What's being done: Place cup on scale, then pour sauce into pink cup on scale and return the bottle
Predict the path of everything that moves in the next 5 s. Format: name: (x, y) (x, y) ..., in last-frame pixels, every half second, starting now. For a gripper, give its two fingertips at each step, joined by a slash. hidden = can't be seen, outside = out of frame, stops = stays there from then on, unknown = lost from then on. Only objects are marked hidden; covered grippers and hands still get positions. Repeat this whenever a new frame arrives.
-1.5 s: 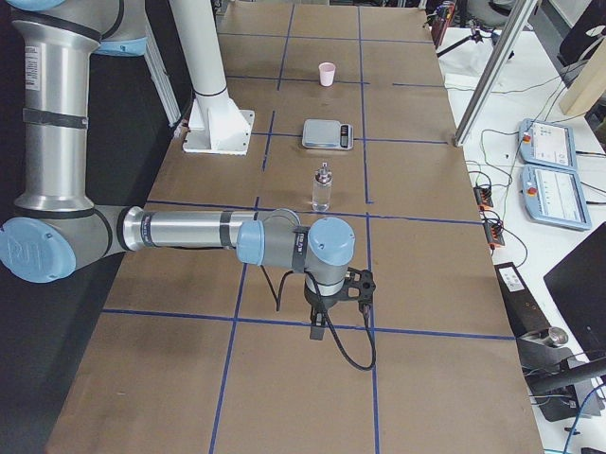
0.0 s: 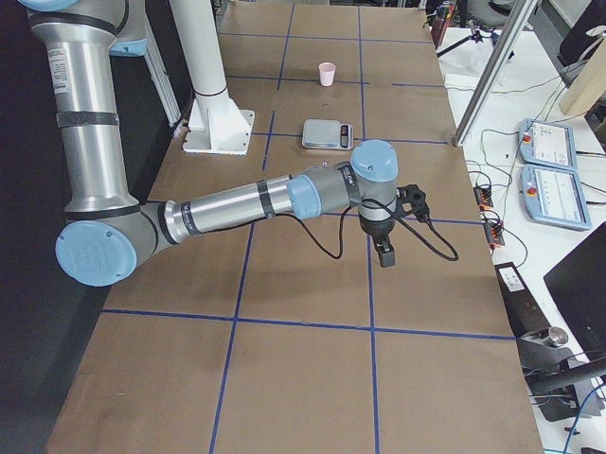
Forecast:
pink cup: (327, 74) (327, 74) (327, 74) (327, 74) (327, 74) (327, 74) (327, 74) (327, 74) (329, 75) (337, 88) (344, 103)
robot's left gripper: outside outside (364, 1)/(357, 6) (351, 35)/(348, 40) (344, 52)/(343, 57) (342, 53)/(342, 57) (334, 62)/(333, 67) (330, 65)/(329, 70) (331, 68)/(331, 68) (344, 78)/(344, 78) (348, 94)/(348, 94)
robot's right gripper: (373, 234)/(384, 264) (377, 225)/(389, 254) (377, 223)/(388, 252) (375, 221)/(383, 250) (375, 222)/(383, 250) (374, 222)/(382, 251) (373, 223)/(381, 252) stops

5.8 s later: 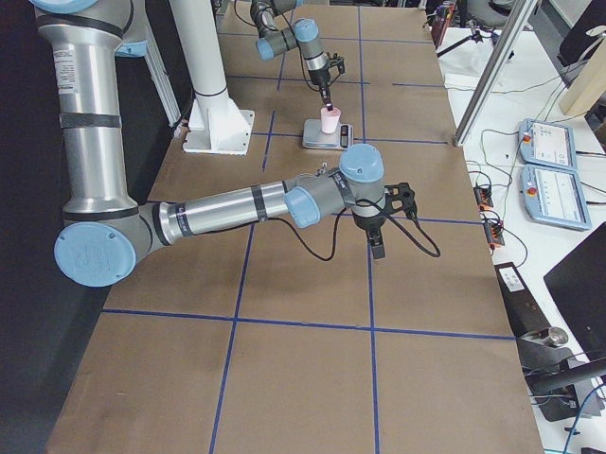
robot's left gripper: (331, 112)/(331, 112) (329, 108)/(330, 113) (339, 86)/(336, 96) (368, 43)/(360, 55) outside/(367, 8) outside outside stops
robot's right gripper: (370, 226)/(378, 255) (370, 227)/(378, 255) (371, 212)/(376, 240) (360, 174)/(362, 200) (340, 141)/(340, 166) (316, 134)/(315, 157) (302, 143)/(302, 164) (307, 167)/(309, 188) (311, 178)/(312, 198) (313, 184)/(315, 203) (316, 185)/(318, 203)

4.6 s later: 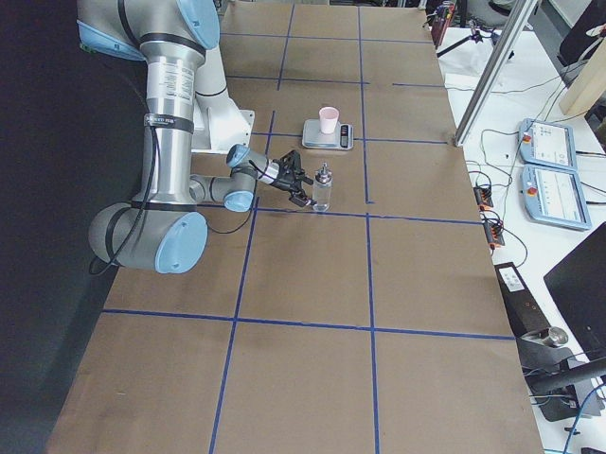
clear glass sauce bottle: (322, 190) (322, 190) (322, 190) (322, 190) (322, 190) (322, 190) (324, 185) (326, 178) (332, 163) (337, 154) (343, 146)
robot's right gripper: (314, 185)/(316, 203) (317, 184)/(318, 203) (321, 181)/(322, 200) (323, 181)/(325, 200) (324, 182)/(326, 200) (325, 183)/(327, 199) (328, 183)/(329, 196) (330, 171)/(333, 183) (335, 154)/(338, 166) (339, 156)/(344, 165) (344, 144)/(350, 147)

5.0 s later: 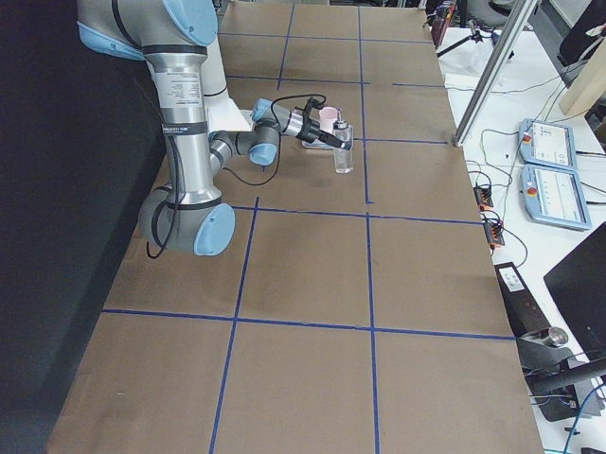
clear glass sauce bottle: (343, 147) (347, 136) (345, 134) (344, 133) (345, 131) stops
robot's right gripper: (344, 145)/(350, 148) (349, 138)/(355, 136) (346, 142)/(351, 136) (345, 136)/(350, 127) (347, 135)/(351, 123) (349, 133)/(352, 119) stops

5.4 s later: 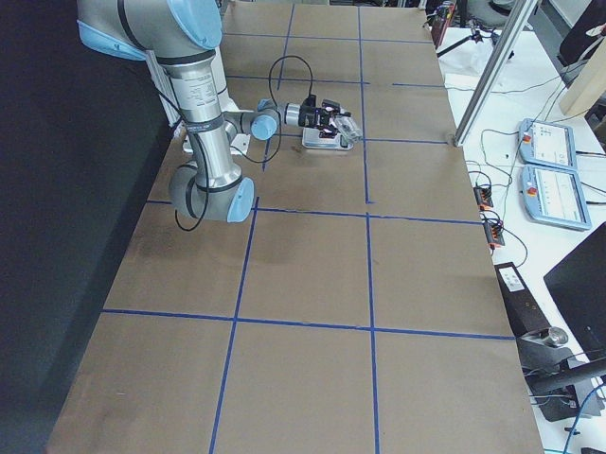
clear glass sauce bottle: (345, 128) (342, 124) (339, 120) (336, 116) (335, 123) (334, 139) (331, 160) (329, 180) (328, 182) (327, 185) (327, 187)
robot's right gripper: (349, 132)/(351, 117) (345, 133)/(348, 121) (341, 128)/(345, 124) (338, 115)/(343, 118) (336, 118)/(341, 124) (338, 137)/(341, 146) (336, 160)/(336, 172) (334, 175)/(334, 187) (333, 178)/(332, 190) (333, 181)/(332, 193) (333, 183)/(332, 195)

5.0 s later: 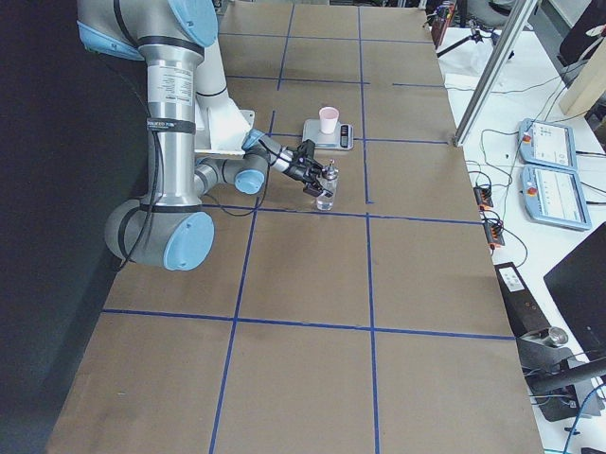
robot's right gripper: (333, 183)/(332, 195) (333, 183)/(332, 196) (333, 183)/(332, 196) (333, 183)/(331, 196) (331, 180)/(330, 197) (331, 180)/(329, 197) (328, 180)/(327, 197) (320, 185)/(319, 202) (309, 179)/(309, 196) (300, 182)/(302, 199) (315, 204)/(321, 221)

